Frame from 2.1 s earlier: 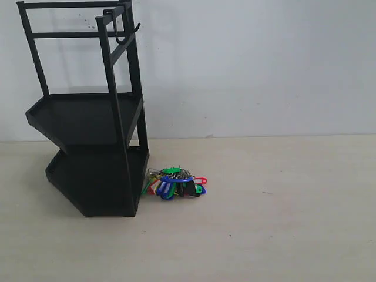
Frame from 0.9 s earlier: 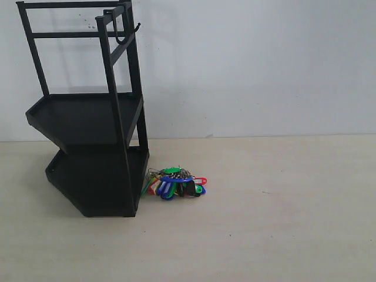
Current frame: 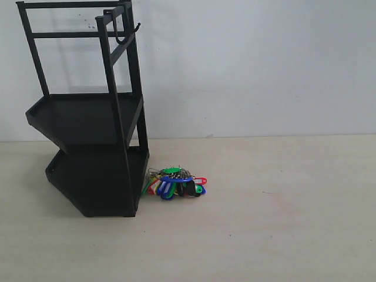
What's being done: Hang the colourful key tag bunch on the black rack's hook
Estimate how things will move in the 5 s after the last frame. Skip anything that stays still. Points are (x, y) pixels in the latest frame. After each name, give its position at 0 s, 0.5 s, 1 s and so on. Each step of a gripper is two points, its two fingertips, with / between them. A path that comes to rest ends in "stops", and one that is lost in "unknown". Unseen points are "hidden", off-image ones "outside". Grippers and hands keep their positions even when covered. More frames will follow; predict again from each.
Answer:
colourful key tag bunch: (175, 183) (175, 183) (175, 183) (175, 183) (175, 183) (175, 183) (175, 183) (173, 182) (169, 182) (188, 179) (216, 127)
robot's right gripper: outside outside outside outside (207, 160)/(207, 160) (178, 161)/(188, 186) (171, 162)/(178, 185) (169, 164)/(173, 187) (169, 175)/(169, 177) (187, 161)/(189, 162) (221, 114)/(223, 114)

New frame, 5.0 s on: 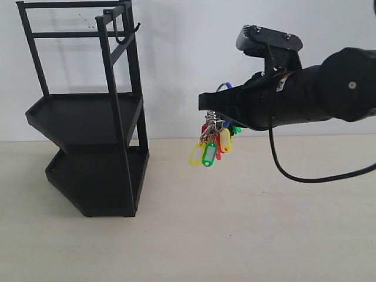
colourful key tag bunch: (216, 127) (182, 182) (174, 128) (172, 117) (171, 116) (170, 110) (169, 89) (172, 89) (170, 85) (151, 78) (139, 86)
robot's right gripper: (221, 114)/(223, 114) (207, 155)/(210, 154) (200, 116)/(203, 115) (189, 101)/(192, 100) (191, 85)/(193, 84) (188, 76)/(191, 75) (187, 61)/(190, 60) (168, 58)/(171, 57) (165, 55)/(167, 54) (155, 39)/(158, 39) (135, 52)/(138, 51)

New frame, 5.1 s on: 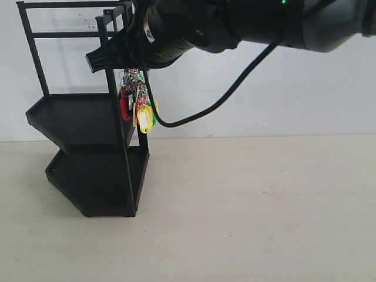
robot's right gripper: (136, 55)/(139, 55) (125, 58)/(135, 56) (136, 43)/(166, 36) (236, 51)/(236, 51) (268, 95)/(268, 95) (276, 91)/(276, 90) (278, 84)/(278, 84) outside outside outside outside

